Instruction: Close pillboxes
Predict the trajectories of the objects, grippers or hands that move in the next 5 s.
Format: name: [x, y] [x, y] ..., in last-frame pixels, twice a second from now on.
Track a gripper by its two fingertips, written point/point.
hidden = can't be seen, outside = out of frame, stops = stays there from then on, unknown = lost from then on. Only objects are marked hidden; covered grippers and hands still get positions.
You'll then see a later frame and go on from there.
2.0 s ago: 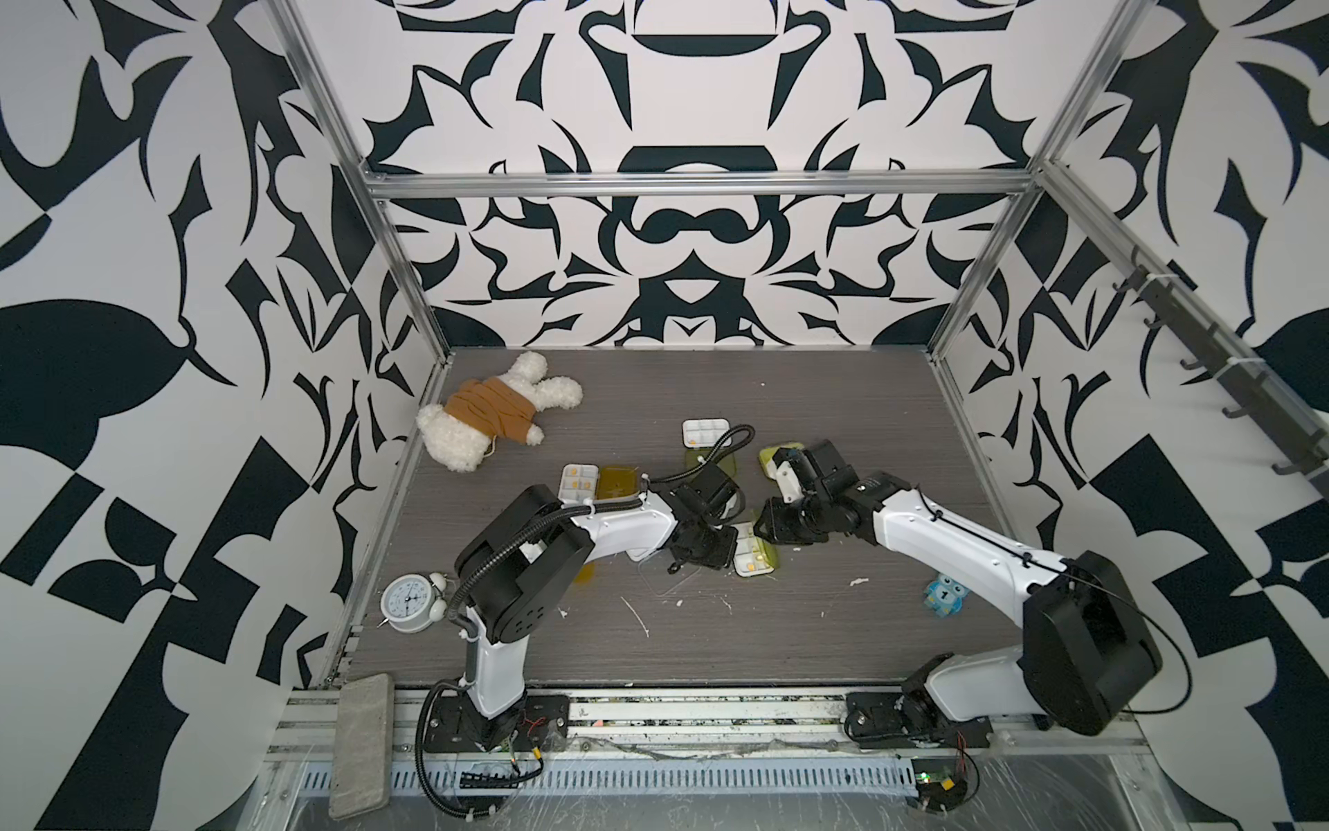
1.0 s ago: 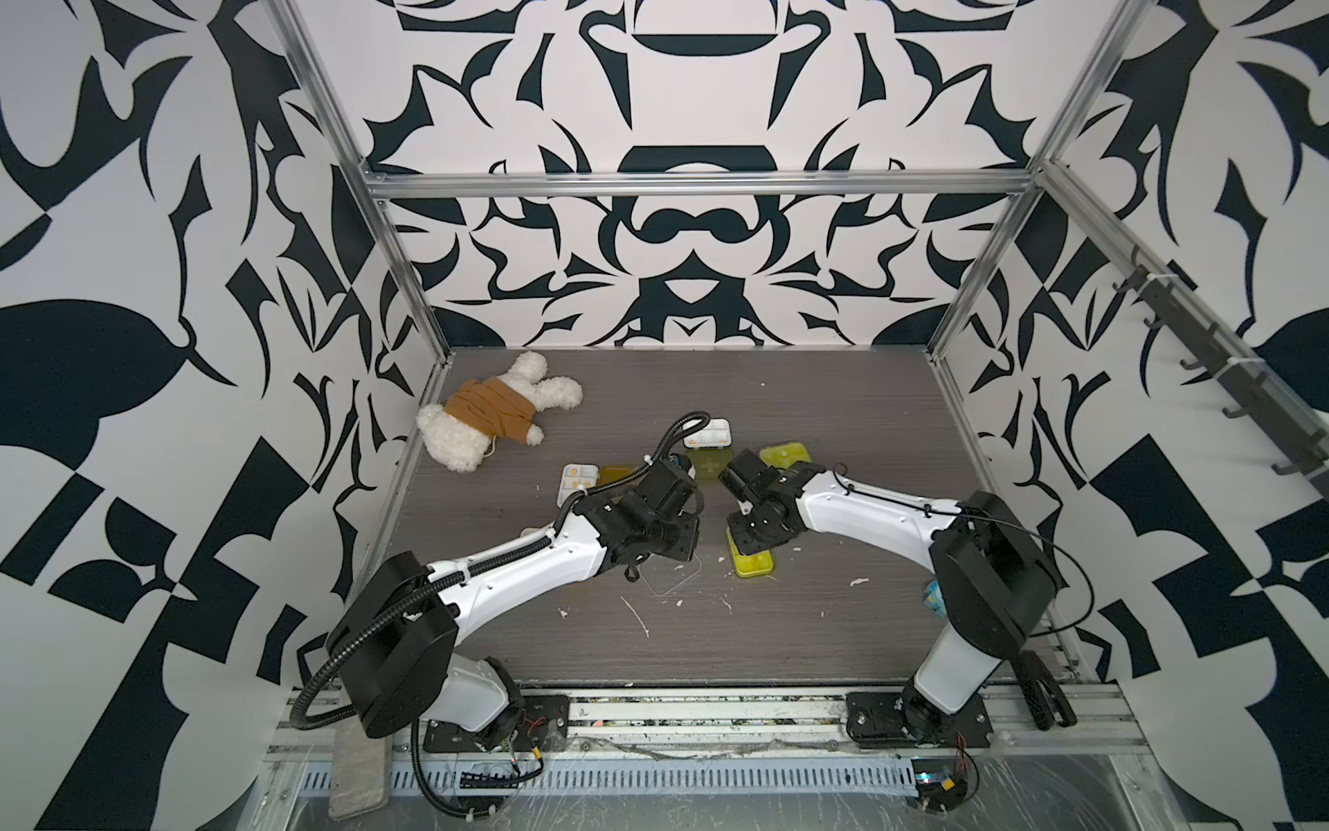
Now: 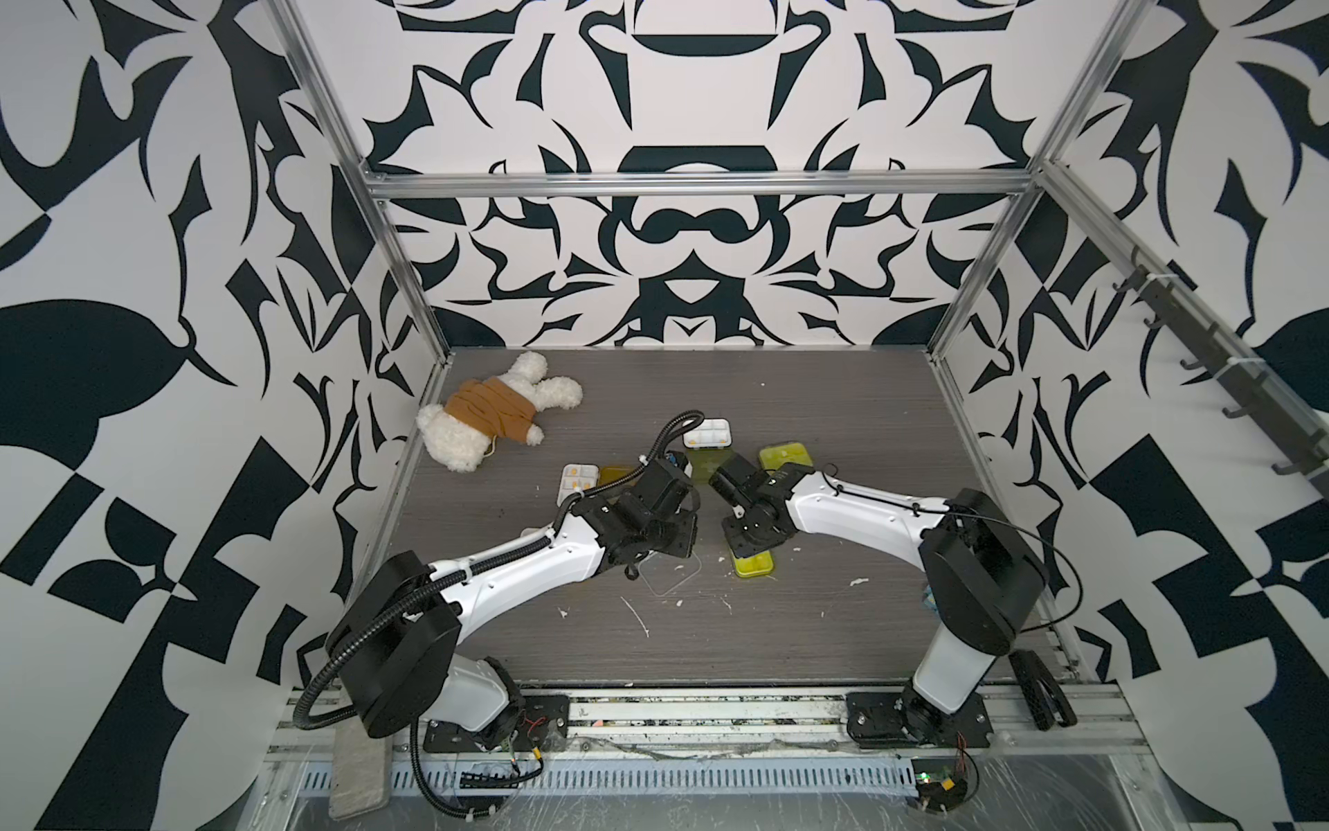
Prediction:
pillbox with yellow-green lid: [752, 551] [752, 551] [755, 546] [762, 527] [766, 521] [778, 519] [793, 515] [808, 509] hidden hidden [806, 509]
robot's left gripper: [682, 526]/[689, 528] [657, 517]/[664, 518] [649, 514]/[658, 514] [655, 516]/[663, 517] [655, 515]/[663, 515] [656, 516]/[664, 516] [659, 517]/[667, 518] [662, 516]/[670, 516] [639, 502]/[649, 502] [600, 508]/[636, 504] [593, 513]/[633, 508]
robot's right gripper: [743, 545]/[756, 540] [725, 562]/[725, 562] [733, 571]/[733, 571] [786, 547]/[786, 547] [753, 523]/[757, 522] [729, 531]/[729, 531] [763, 528]/[763, 528] [777, 518]/[777, 518] [729, 524]/[742, 520] [677, 554]/[699, 544] [686, 562]/[707, 551]

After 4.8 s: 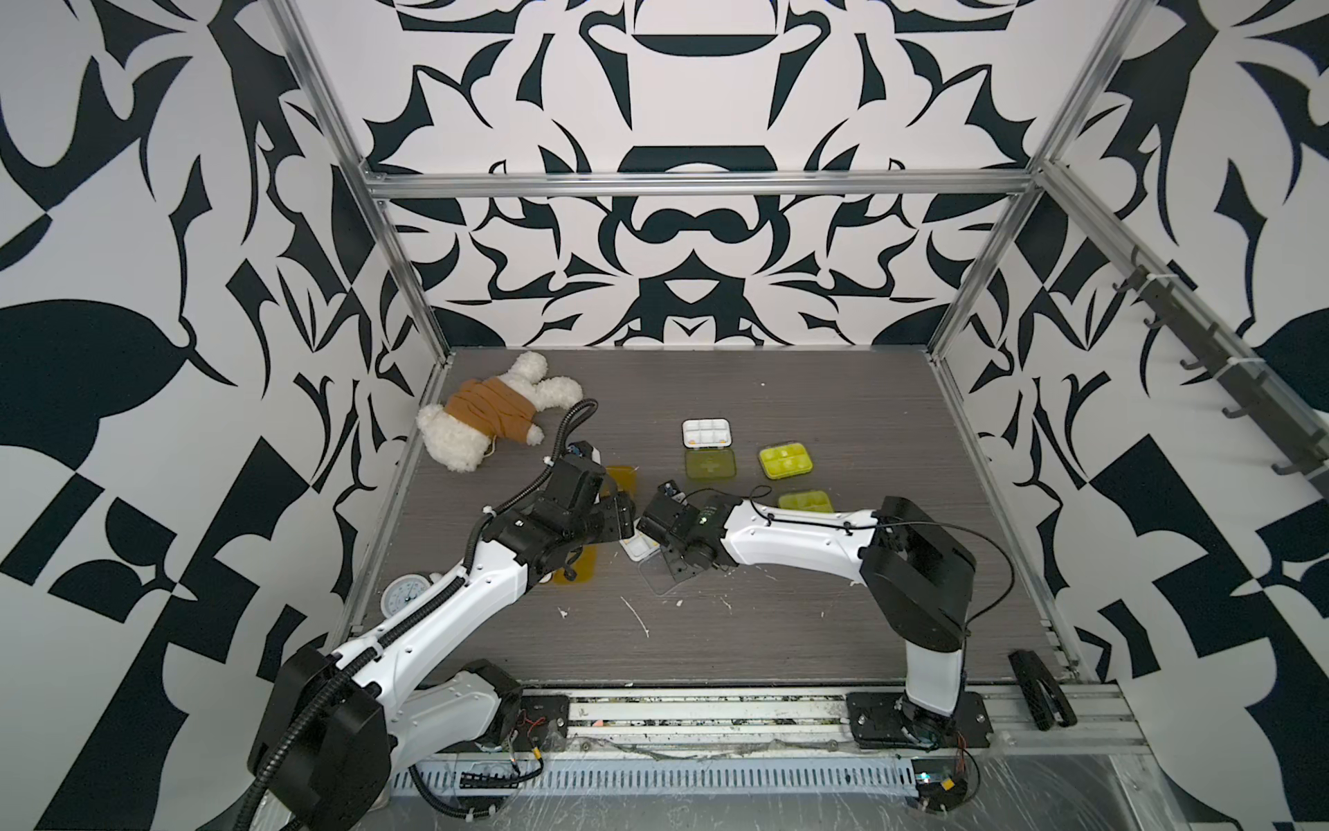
white pillbox with clear lid: [662, 553] [666, 555] [687, 557] [703, 558] stops
robot's left gripper: [593, 512]/[633, 507] [594, 515]/[634, 509] [597, 515]/[637, 510] [604, 518]/[643, 513] [629, 525]/[638, 524] [647, 560]/[648, 560] [652, 568]/[653, 568] [660, 565]/[661, 565] stops
robot's right gripper: [682, 558]/[703, 548] [694, 564]/[715, 554] [719, 551]/[739, 543] [739, 532]/[758, 525] [739, 526]/[746, 524] [759, 556]/[766, 555] [758, 555]/[765, 554] [752, 551]/[759, 550] [750, 552]/[756, 551] [748, 545]/[755, 544] [746, 541]/[752, 540]

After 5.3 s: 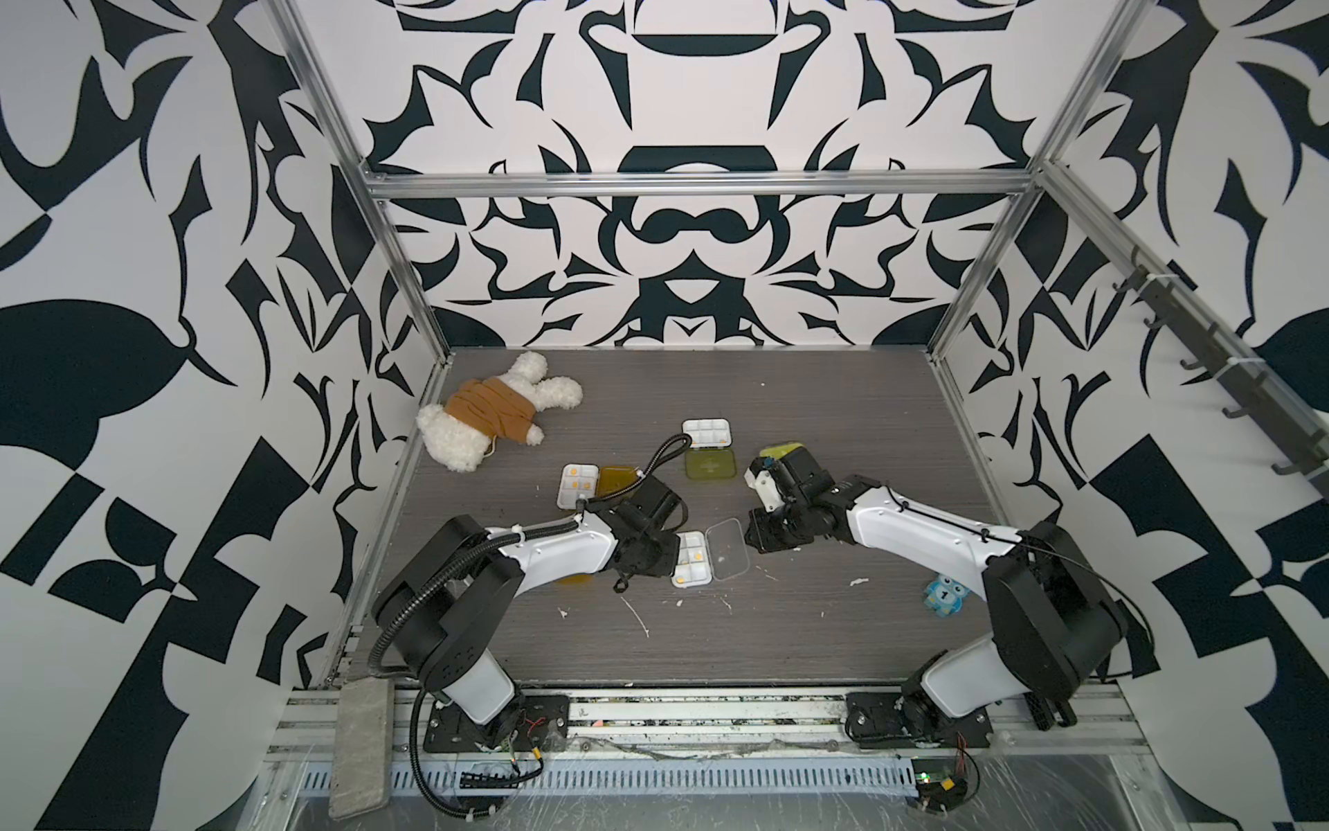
robot's right gripper: [745, 541]/[752, 540] [741, 536]/[747, 536] [734, 534]/[739, 534] [745, 538]/[755, 537] [752, 545]/[767, 543] [749, 548]/[756, 548] [752, 548]/[752, 548] [747, 542]/[754, 542] [735, 539]/[742, 539] [724, 540]/[735, 541] [717, 538]/[730, 539]

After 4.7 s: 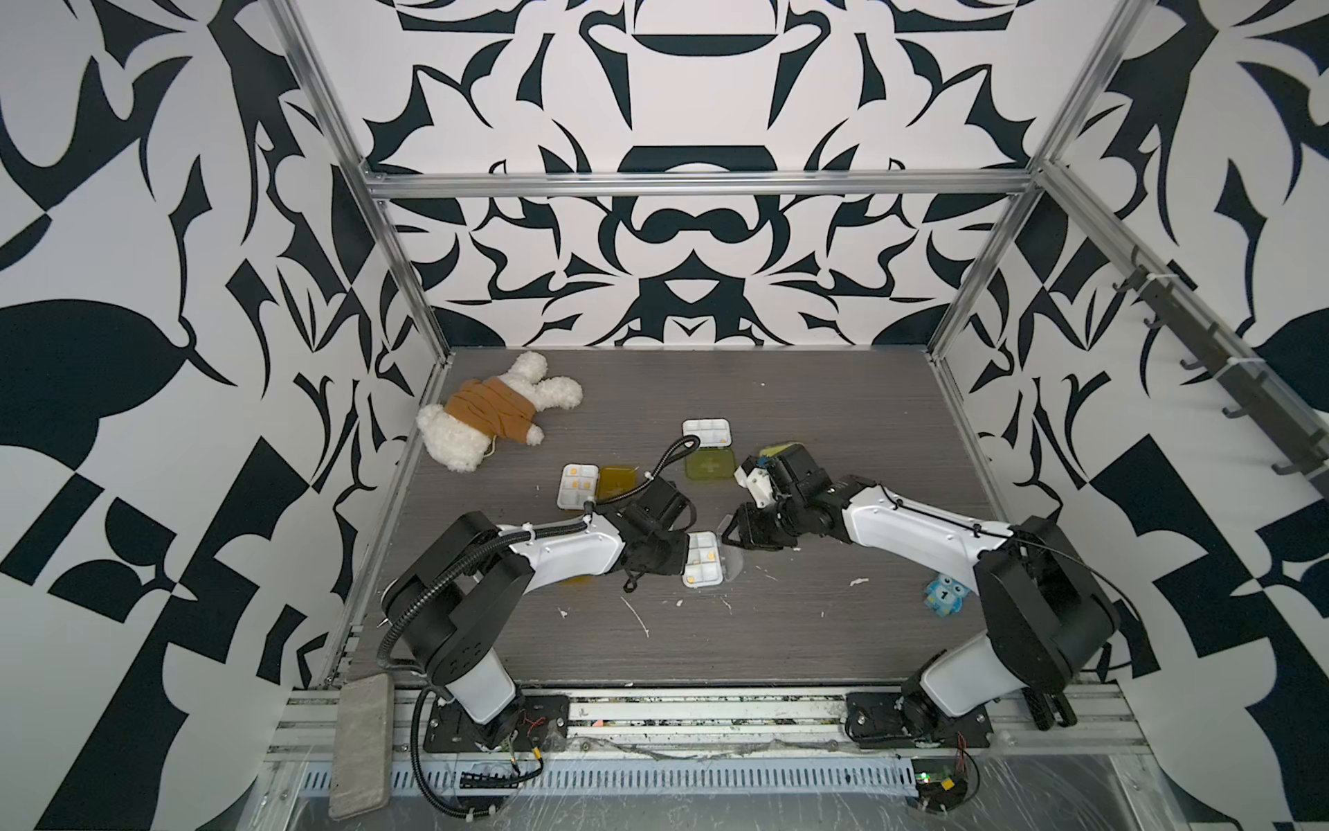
robot's left gripper: [676, 559]/[676, 559] [676, 559]/[677, 560] [677, 559]/[678, 559] [666, 548]/[667, 549] [638, 548]/[638, 548] [622, 540]/[623, 540] [622, 540]/[623, 540] [622, 539]/[623, 539] [596, 518]/[609, 516] stops
robot's right gripper: [723, 541]/[734, 542] [715, 538]/[727, 539] [704, 539]/[714, 540] [705, 537]/[716, 536] [697, 546]/[710, 539] [692, 551]/[704, 545] [690, 552]/[702, 546] [691, 552]/[702, 547] [665, 552]/[678, 546] [662, 590]/[673, 583] [707, 585]/[719, 578]

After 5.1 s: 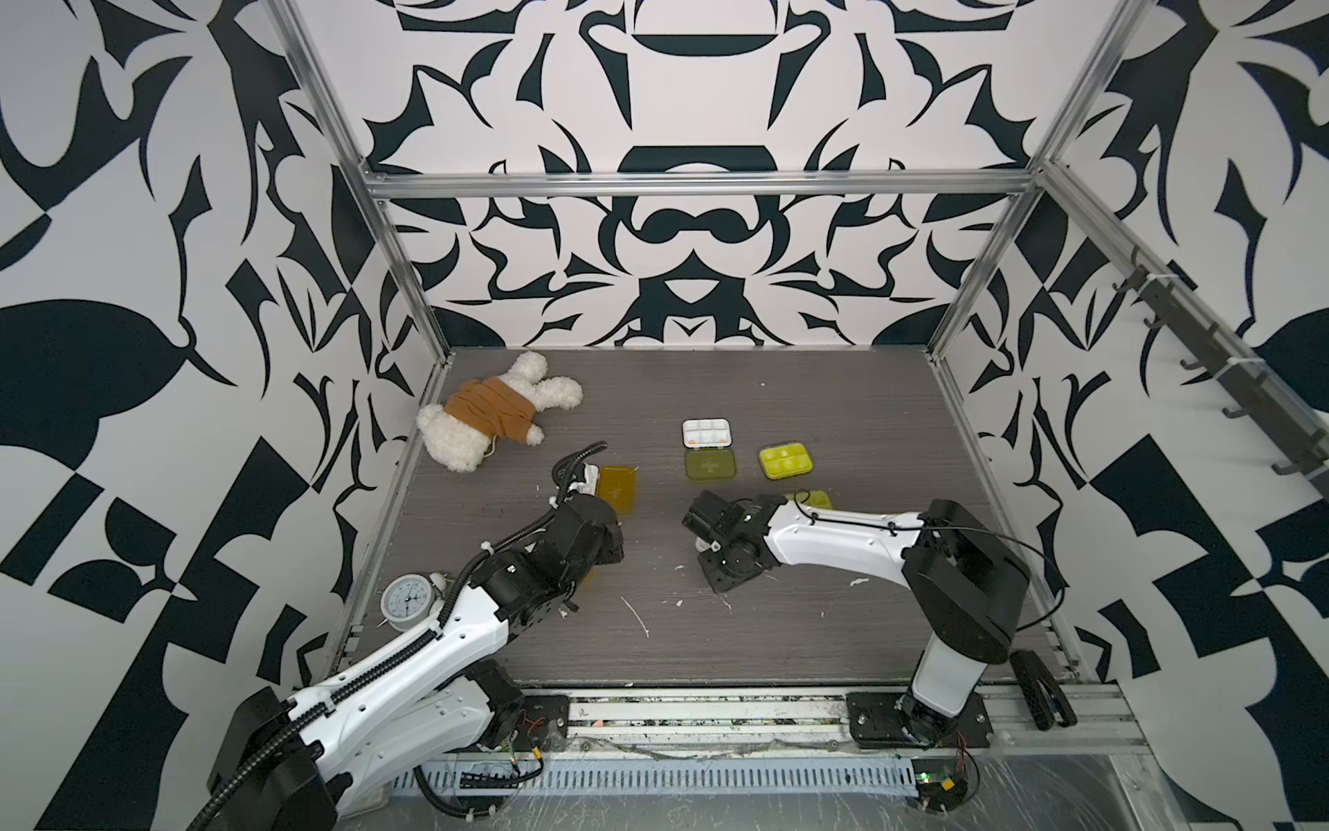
white pillbox with clear lid: [718, 548] [729, 530] [732, 528] [744, 525] [767, 521] [779, 519] stops
robot's right gripper: [720, 576]/[732, 570] [728, 549]/[739, 544] [684, 535]/[695, 531] [704, 524]/[714, 521] [727, 523]/[737, 520] [725, 498]/[739, 494] [697, 460]/[716, 456] [696, 467]/[711, 463] [695, 472]/[709, 468] [703, 481]/[717, 477] [724, 503]/[737, 497]

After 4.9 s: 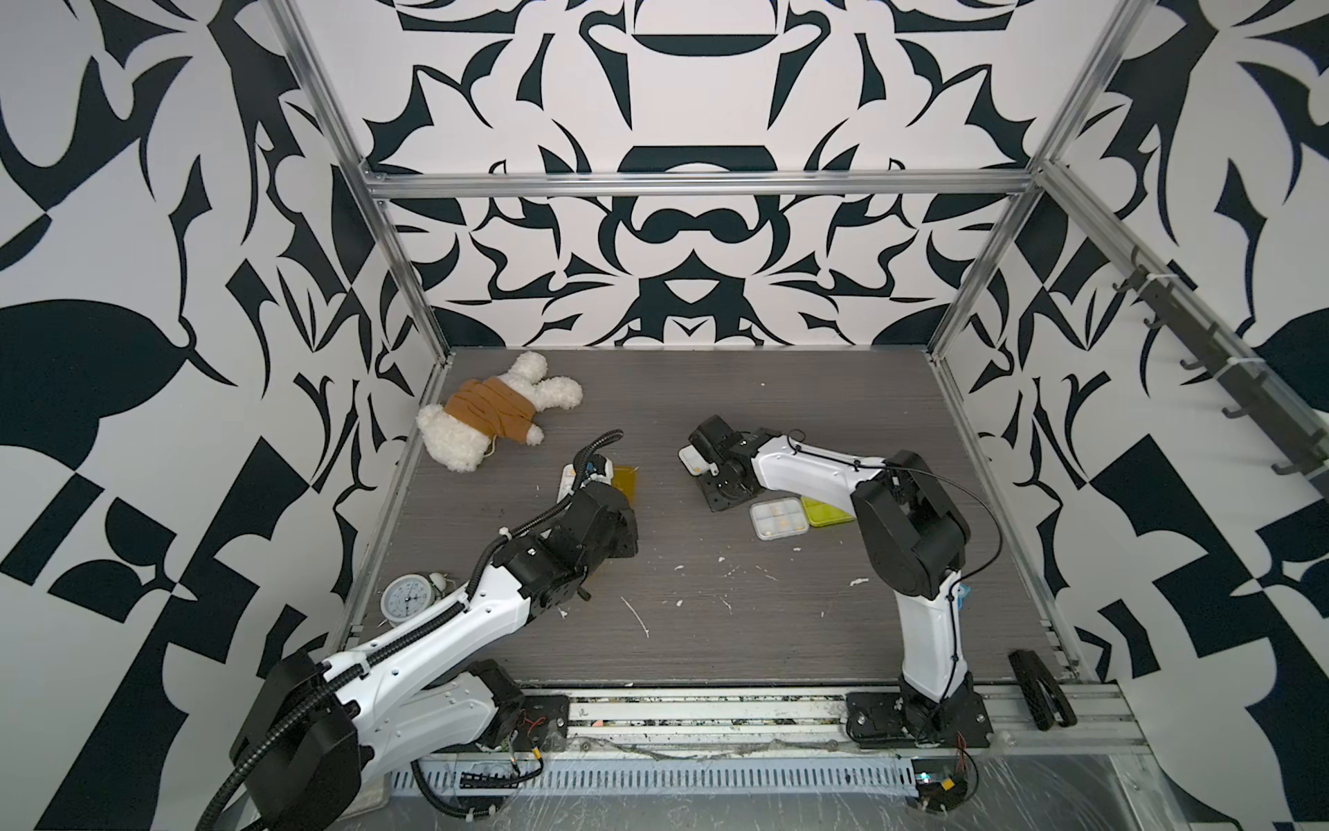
white pillbox with olive-green lid: [714, 470] [718, 476] [718, 476] [719, 476] [720, 476] [721, 476] [721, 476] [718, 476] [716, 481] [714, 489] [714, 499]
robot's right gripper: [719, 498]/[733, 493] [729, 504]/[742, 498] [723, 509]/[735, 504] [728, 524]/[740, 523] [750, 514]/[763, 514] [748, 499]/[762, 503] [747, 490]/[758, 495] [747, 496]/[756, 500] [748, 497]/[754, 499] [749, 499]/[754, 501] [749, 509]/[754, 509]

